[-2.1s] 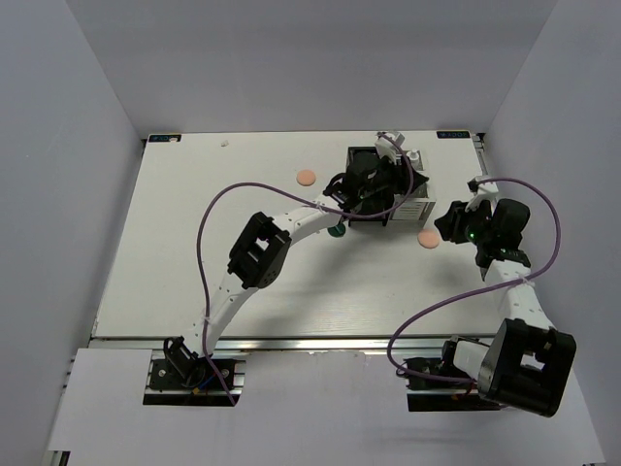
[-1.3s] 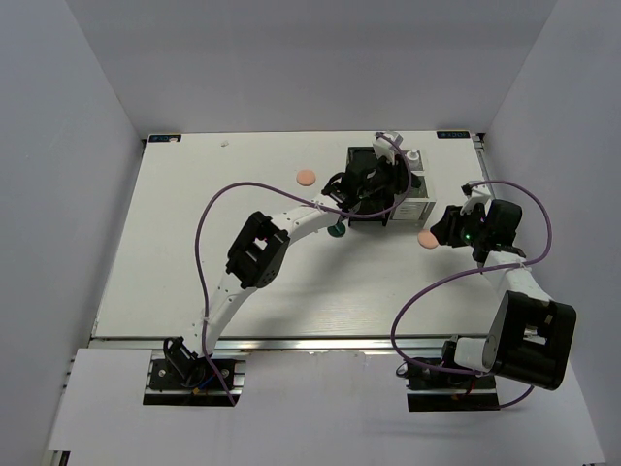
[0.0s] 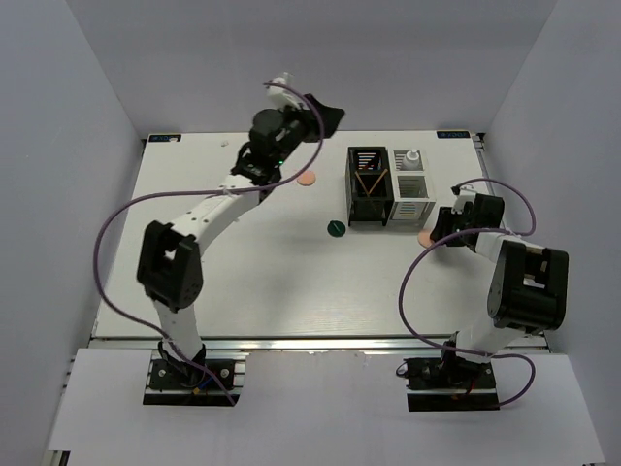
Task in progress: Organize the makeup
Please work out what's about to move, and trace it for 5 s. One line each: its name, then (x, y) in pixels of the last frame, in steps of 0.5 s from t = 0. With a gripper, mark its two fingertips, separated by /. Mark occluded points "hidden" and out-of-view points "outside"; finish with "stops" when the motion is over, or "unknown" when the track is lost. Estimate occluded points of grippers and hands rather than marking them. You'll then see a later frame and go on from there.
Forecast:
peach round makeup puff: (428, 239) (426, 227) (421, 196) (410, 185) (409, 187) (408, 194) stops
peach round makeup puff: (306, 178) (306, 178) (306, 178) (306, 178) (306, 178) (307, 178) (309, 180) (308, 182) (328, 166) (367, 158) (406, 171)
robot's left gripper: (327, 114)/(345, 112) (296, 195)/(314, 189) (281, 206)/(299, 195) (287, 188)/(304, 174) (292, 178)/(306, 165) (297, 170)/(309, 159) (297, 179)/(313, 173) (303, 181)/(303, 181) (318, 177)/(318, 177) (383, 151)/(383, 151) (405, 170)/(406, 170)
robot's right gripper: (431, 236)/(442, 236) (434, 237)/(434, 237) (436, 191)/(436, 191) (410, 180)/(410, 180) (408, 184)/(423, 178) (414, 176)/(431, 170) (423, 174)/(441, 169) (422, 174)/(439, 170) (413, 183)/(413, 183) (417, 176)/(422, 173) (423, 175)/(430, 173)

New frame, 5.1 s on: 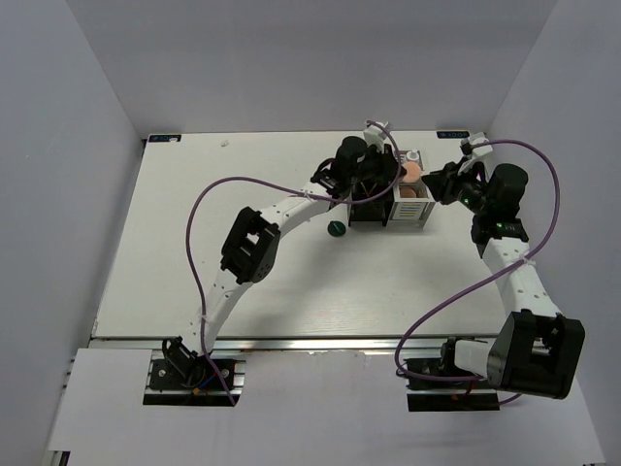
peach round makeup puff: (410, 172) (408, 194) (408, 194) hidden (408, 194) (408, 194) hidden hidden hidden hidden (408, 194)
dark green round makeup puff: (336, 229) (336, 229) (336, 229) (336, 229) hidden hidden (311, 217) (358, 181) (392, 187) hidden (404, 192)
robot's left gripper: (404, 170)/(406, 171) (408, 170)/(408, 170) (342, 133)/(350, 133) (263, 176)/(282, 171) (239, 193)/(261, 185) (235, 195)/(258, 186) (227, 192)/(251, 183) (229, 192)/(252, 183) (239, 190)/(261, 182) (239, 189)/(263, 181) (243, 183)/(268, 175)
robot's right gripper: (424, 175)/(430, 173) (422, 179)/(430, 175) (369, 221)/(371, 210) (325, 234)/(325, 215) (330, 234)/(331, 216) (335, 232)/(335, 231) (313, 233)/(313, 233) (406, 156)/(406, 156) (415, 182)/(415, 182) (399, 190)/(416, 186) (403, 168)/(427, 162)

